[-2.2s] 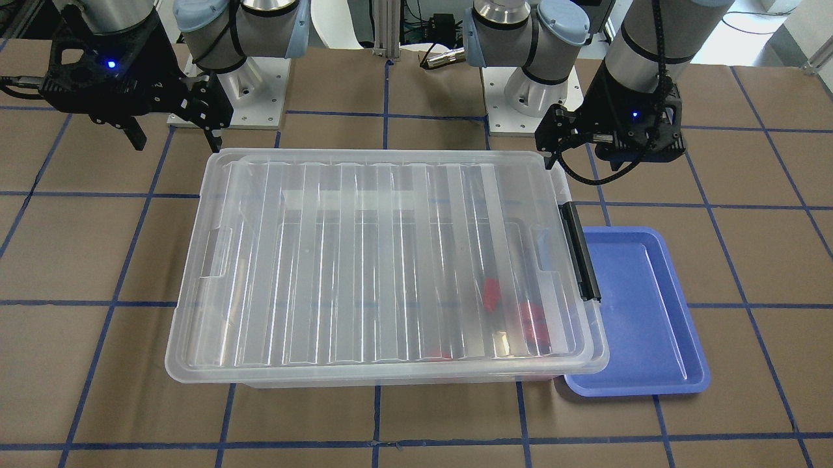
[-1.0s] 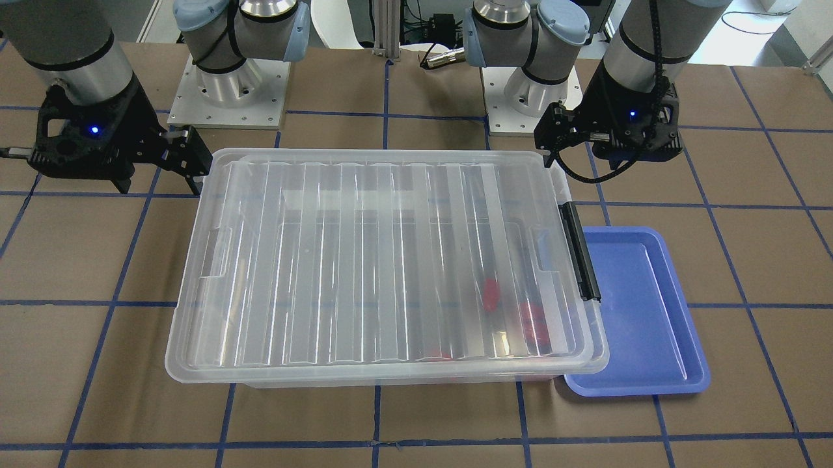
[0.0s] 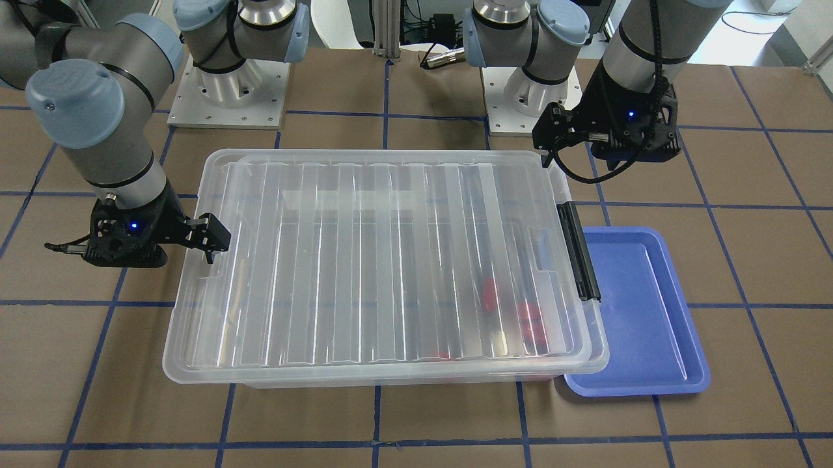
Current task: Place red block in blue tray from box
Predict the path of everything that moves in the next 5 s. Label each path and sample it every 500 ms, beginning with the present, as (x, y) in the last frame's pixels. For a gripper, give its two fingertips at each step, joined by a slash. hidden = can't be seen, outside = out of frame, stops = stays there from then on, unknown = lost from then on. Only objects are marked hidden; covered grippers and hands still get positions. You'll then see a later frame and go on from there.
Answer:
clear plastic box lid: (377, 257) (350, 257) (323, 256) (297, 255) (271, 253) (250, 252) (242, 251) stops
robot's left gripper: (606, 165)/(547, 163) (606, 166)/(547, 163) (606, 167)/(547, 164) (606, 167)/(547, 164) (596, 182)/(539, 180) (582, 211)/(527, 212) (558, 231)/(507, 229) (550, 247)/(505, 242) (540, 268)/(498, 261) (526, 279)/(489, 272) (520, 283)/(483, 276)
robot's right gripper: (212, 261)/(154, 260) (178, 264)/(120, 264) (145, 265)/(84, 263) (114, 261)/(52, 259) (88, 256)/(25, 256) (64, 253)/(0, 254) (53, 250)/outside (39, 234)/outside (10, 167)/outside (77, 168)/(3, 164) (180, 188)/(110, 179)

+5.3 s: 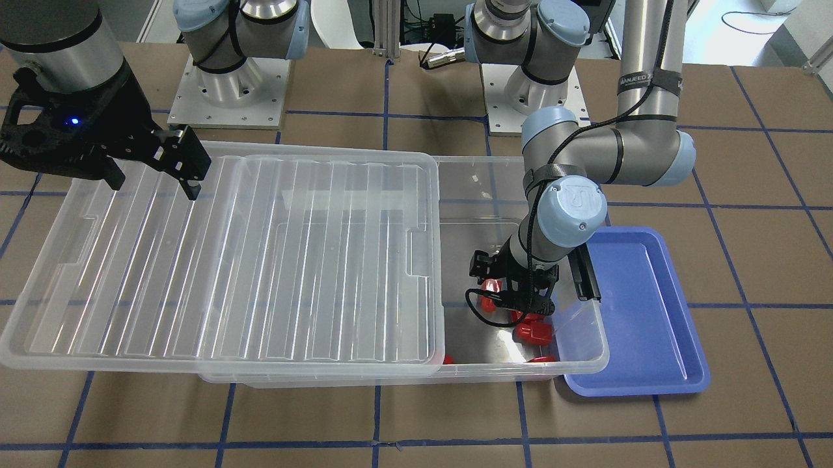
clear plastic box lid: (241, 251) (241, 251) (241, 251) (241, 251) (241, 251) (241, 251) (241, 251) (241, 251) (243, 251) (244, 252) (269, 253)
red block: (491, 294) (493, 296) (496, 299) (501, 298) (509, 296) (542, 287) (575, 278) (668, 272) (662, 287) (656, 302) (647, 309)
robot's left gripper: (518, 286)/(481, 279) (512, 291)/(483, 286) (505, 293)/(489, 290) (508, 295)/(491, 292) (514, 290)/(496, 287) (533, 271)/(513, 268) (600, 261)/(579, 261) (680, 258)/(661, 261) (697, 268)/(679, 270) (668, 296)/(652, 297) (650, 302)/(635, 303)
robot's right gripper: (193, 194)/(123, 185) (196, 196)/(126, 187) (196, 196)/(126, 187) (195, 196)/(126, 187) (166, 194)/(94, 189) (35, 169)/outside outside (29, 210)/outside (50, 228)/outside (57, 231)/outside (82, 238)/(23, 241)

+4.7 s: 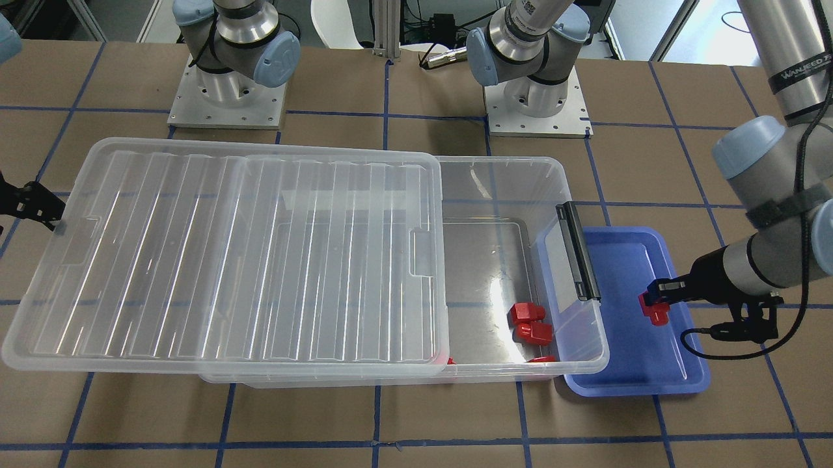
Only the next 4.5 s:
clear plastic box lid: (245, 252) (285, 254) (324, 256) (364, 257) (373, 257) (380, 257) stops
red block: (653, 308) (642, 310) (631, 312) (620, 313) stops
robot's left gripper: (658, 300)/(642, 301) (647, 302)/(632, 303) (643, 304)/(627, 304) (652, 304)/(625, 305) (681, 297)/(636, 298) (676, 263)/(625, 268) (661, 227)/(607, 232) (661, 219)/(606, 223) (649, 201)/(590, 202) (606, 182)/(543, 179)
robot's right gripper: (64, 233)/(6, 236) (99, 241)/(40, 245) (147, 246)/(89, 249) (181, 249)/(124, 250) (188, 249)/(131, 251) (189, 249)/(132, 251) (173, 250)/(111, 252) (149, 192)/(80, 193) (167, 154)/(97, 153) (211, 152)/(140, 148)

